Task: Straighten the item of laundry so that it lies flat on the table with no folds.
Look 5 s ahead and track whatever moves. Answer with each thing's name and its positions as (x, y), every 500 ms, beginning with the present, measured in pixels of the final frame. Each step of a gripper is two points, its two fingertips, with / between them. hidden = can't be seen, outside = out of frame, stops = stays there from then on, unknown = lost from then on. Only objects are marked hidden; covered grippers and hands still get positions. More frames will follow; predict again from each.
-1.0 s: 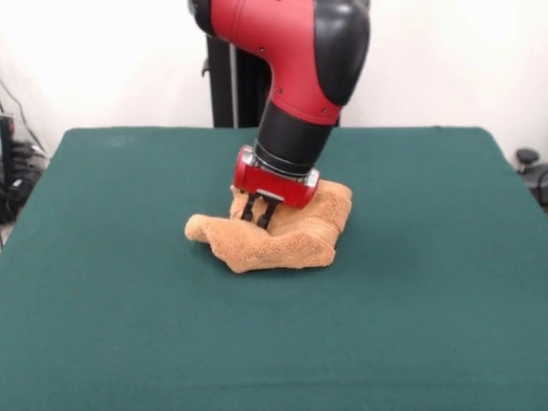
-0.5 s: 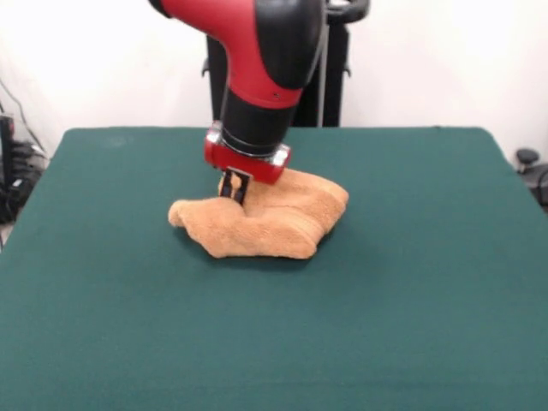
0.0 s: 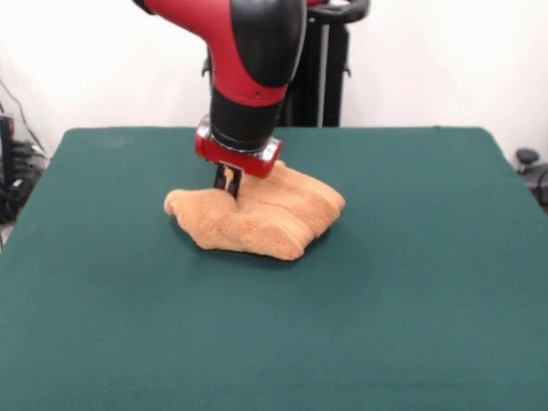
orange towel: (258, 213) (283, 181) (298, 144) (277, 189) (266, 218) (200, 193) (94, 170) (126, 178) (231, 245) (236, 285) (230, 290)
gripper: (224, 199)/(224, 199) (268, 140)/(268, 140) (288, 75)/(288, 75) (253, 117)/(253, 117) (235, 153)/(235, 153) (144, 125)/(144, 125) (20, 65)/(20, 65) (89, 14)/(89, 14) (223, 95)/(223, 95) (159, 199)/(159, 199) (177, 203)/(177, 203)

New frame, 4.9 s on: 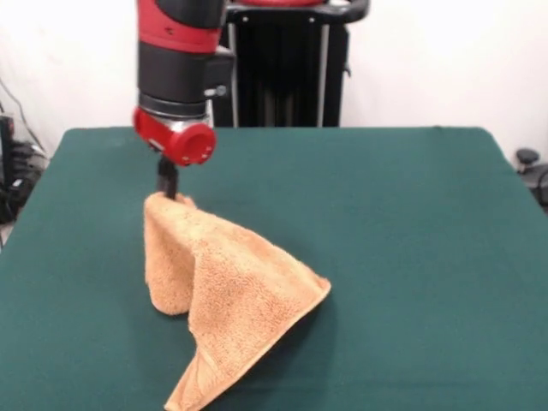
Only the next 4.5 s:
orange towel: (224, 289) (253, 297) (260, 276) (269, 269) (291, 243) (289, 260) (275, 290) (271, 296) stops
gripper: (165, 204)/(165, 204) (238, 195)/(238, 195) (304, 169)/(304, 169) (313, 161)/(313, 161) (343, 136)/(343, 136) (333, 145)/(333, 145) (281, 167)/(281, 167) (272, 182)/(272, 182) (255, 186)/(255, 186) (258, 186)/(258, 186)

